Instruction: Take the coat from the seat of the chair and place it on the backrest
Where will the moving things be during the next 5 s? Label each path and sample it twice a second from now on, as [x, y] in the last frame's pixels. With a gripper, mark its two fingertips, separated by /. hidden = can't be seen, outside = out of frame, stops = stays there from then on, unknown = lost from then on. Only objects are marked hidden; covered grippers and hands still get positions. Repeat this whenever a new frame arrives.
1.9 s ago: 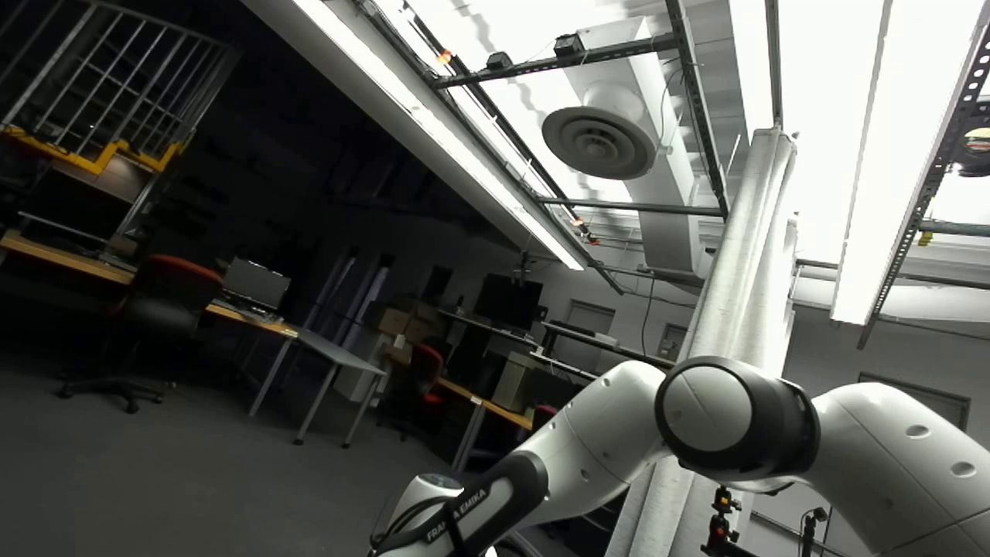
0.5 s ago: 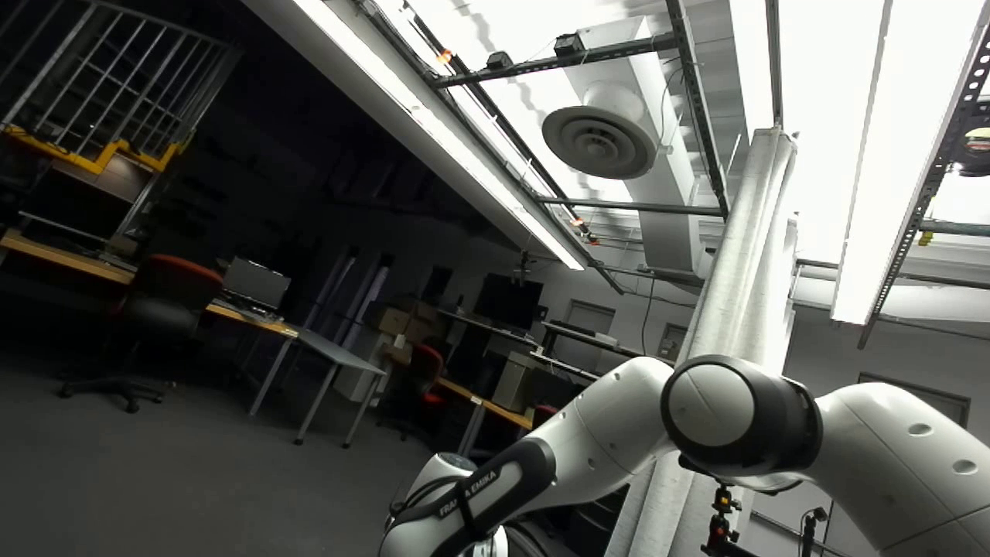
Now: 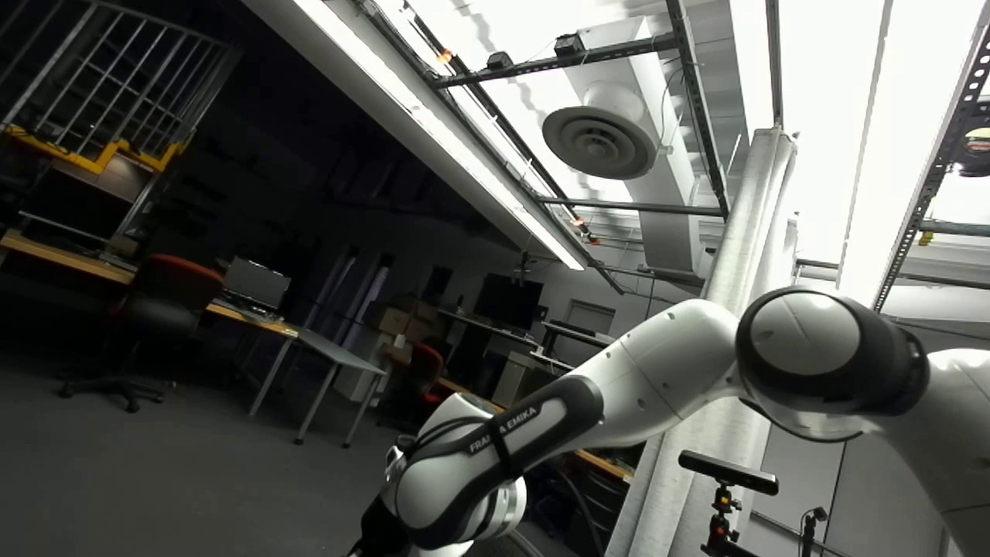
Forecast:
grey and blue coat: hidden [312, 537] [305, 497] [332, 452] [393, 435] [469, 437] [498, 435] [521, 451] [533, 483] [513, 511] [483, 534]
gripper: outside [349, 490]/[348, 491] [385, 386]/[384, 386] [426, 312]/[425, 312] [498, 278]/[498, 277] [569, 268]/[569, 268] [600, 249]/[599, 249] [630, 291]/[630, 291] [652, 358]/[651, 357] [651, 399]/[644, 393] [648, 402]/[628, 385]

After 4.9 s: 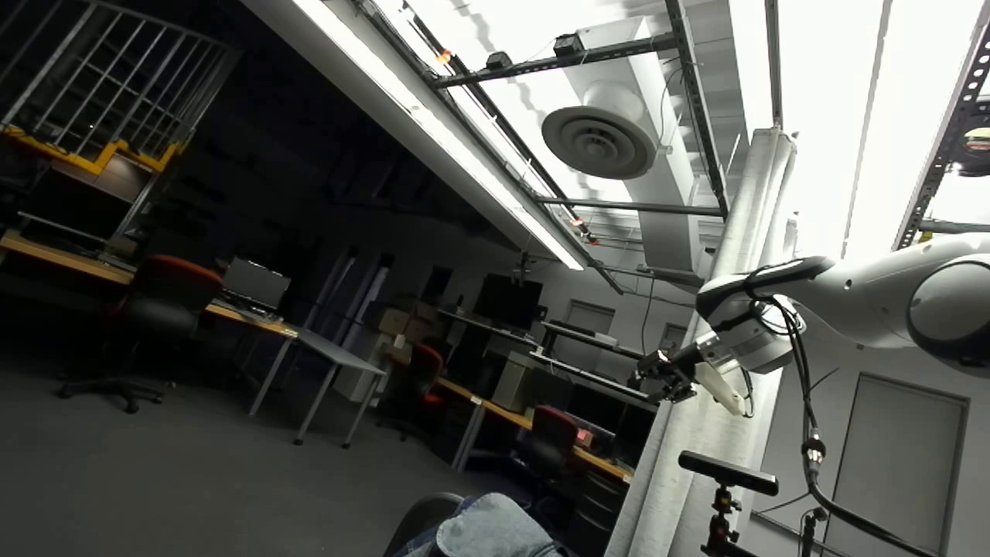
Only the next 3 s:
gripper: [648, 402]/[630, 386] [630, 396]/[607, 380] [579, 406]/[560, 394] [530, 458]/[513, 454] [504, 486]/[489, 493] stops

